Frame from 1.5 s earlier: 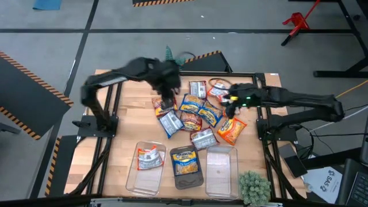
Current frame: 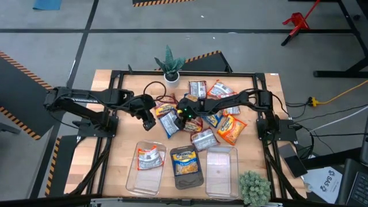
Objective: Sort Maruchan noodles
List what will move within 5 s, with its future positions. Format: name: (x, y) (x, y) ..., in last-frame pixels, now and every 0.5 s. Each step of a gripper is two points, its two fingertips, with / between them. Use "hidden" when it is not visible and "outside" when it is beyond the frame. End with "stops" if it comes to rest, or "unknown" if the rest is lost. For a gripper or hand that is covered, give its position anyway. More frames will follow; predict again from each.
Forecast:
blue noodle packet: (170, 124) (171, 122) (172, 121) (172, 120) (173, 120) (173, 120) (172, 121) (172, 120) (171, 119) (171, 117) (172, 109)
robot's left gripper: (153, 116)/(155, 120) (153, 114)/(156, 118) (150, 104)/(153, 108) (159, 109)/(162, 112) (163, 117)/(165, 120) (161, 121)/(164, 124) (162, 125)/(165, 128) (163, 125)/(167, 127) (164, 124)/(167, 126) (165, 126)/(168, 129) (164, 115)/(167, 117)
robot's right gripper: (174, 123)/(179, 116) (176, 121)/(176, 121) (173, 112)/(173, 112) (179, 120)/(180, 118) (176, 120)/(180, 110) (176, 119)/(180, 110) (175, 123)/(179, 114) (175, 124)/(178, 117) (177, 121)/(177, 120) (178, 119)/(178, 117) (178, 109)/(178, 108)

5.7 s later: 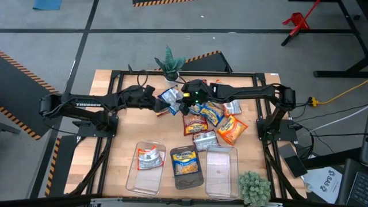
blue noodle packet: (171, 100) (171, 103) (171, 107) (173, 109) (175, 113) (182, 136) (189, 153) (189, 156) (188, 159) (188, 162) (188, 163)
robot's left gripper: (167, 103)/(171, 105) (168, 99)/(171, 100) (169, 101)/(171, 102) (173, 103)/(173, 106) (174, 107)/(175, 112) (183, 130)/(184, 136) (188, 150)/(189, 155) (188, 157)/(189, 162) (189, 156)/(190, 160) (189, 158)/(189, 162) (191, 161)/(191, 168)
robot's right gripper: (177, 102)/(177, 101) (174, 104)/(175, 103) (174, 110)/(176, 106) (190, 110)/(191, 104) (203, 103)/(205, 98) (207, 106)/(209, 100) stops

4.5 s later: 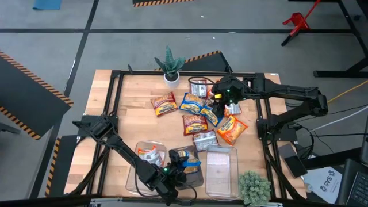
blue noodle packet: (211, 114) (211, 114) (211, 114) (211, 114) (211, 114) (211, 114) (214, 114) (218, 114) (217, 114) (209, 110) (197, 105)
robot's left gripper: (189, 158)/(189, 162) (191, 161)/(191, 168) (192, 164)/(192, 173) (184, 158)/(184, 169) (183, 129)/(184, 141) (177, 104)/(176, 116) (177, 93)/(177, 104) (176, 91)/(177, 102) (175, 91)/(176, 102) (170, 88)/(171, 99) (166, 94)/(169, 103)
robot's right gripper: (209, 105)/(211, 100) (209, 106)/(211, 101) (209, 110)/(211, 104) (209, 111)/(211, 105) (211, 107)/(212, 101) (208, 109)/(207, 102) (206, 111)/(203, 102) (214, 114)/(209, 107) (212, 111)/(212, 111) (204, 103)/(204, 103) (197, 95)/(197, 95)

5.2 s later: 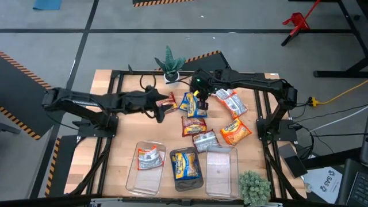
blue noodle packet: (196, 106) (197, 106) (197, 108) (194, 105) (192, 102) (189, 103) (187, 104) (186, 105) (185, 106) (183, 103) (182, 96)
robot's right gripper: (195, 96)/(195, 96) (193, 99)/(194, 90) (195, 106)/(196, 96) (197, 101)/(197, 101) (189, 96)/(189, 96) (187, 98)/(187, 98) (188, 96)/(195, 89) (186, 101)/(193, 94) (185, 104)/(187, 102) (184, 97)/(184, 97) (186, 90)/(186, 90)

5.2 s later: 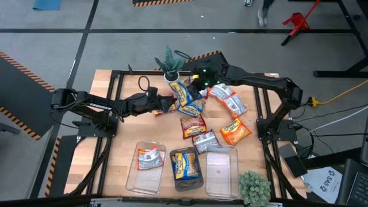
blue noodle packet: (182, 93) (177, 98) (176, 103) (181, 117) (183, 139) (188, 167) (187, 174) (187, 175) (187, 175) (188, 177) (189, 179)
robot's left gripper: (174, 97)/(178, 99) (175, 95)/(178, 96) (177, 99)/(178, 101) (179, 112)/(180, 113) (182, 136)/(183, 139) (190, 169)/(191, 173) (187, 172)/(188, 176) (186, 175)/(187, 179) (187, 174)/(189, 177) (188, 174)/(189, 180) (191, 171)/(192, 180)
robot's right gripper: (187, 87)/(187, 87) (181, 93)/(181, 93) (179, 97)/(180, 96) (195, 96)/(197, 91) (218, 90)/(221, 85) (220, 105)/(222, 99) (222, 110)/(224, 104) stops

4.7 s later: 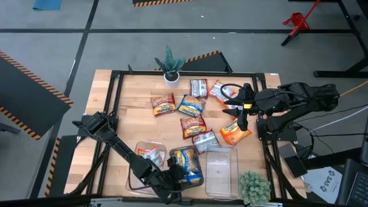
blue noodle packet: (191, 106) (191, 106) (191, 106) (191, 106) (189, 105) (190, 104) (188, 102) (185, 100) (182, 99) (179, 100) (176, 103)
robot's left gripper: (189, 175)/(190, 183) (190, 163)/(192, 171) (182, 121)/(185, 130) (167, 97)/(170, 104) (167, 91)/(170, 99) (166, 87)/(169, 94) (164, 87)/(167, 93) (164, 96)/(167, 98) (165, 97)/(168, 99) (165, 97)/(168, 99) (170, 103)/(172, 105)
robot's right gripper: (223, 111)/(224, 104) (224, 107)/(227, 100) (211, 98)/(216, 95) (197, 100)/(206, 99) (192, 104)/(201, 105) (196, 105)/(197, 106) (193, 101)/(193, 101) (193, 96)/(193, 96) (187, 95)/(188, 95) (183, 95)/(183, 95) (181, 98)/(181, 98)

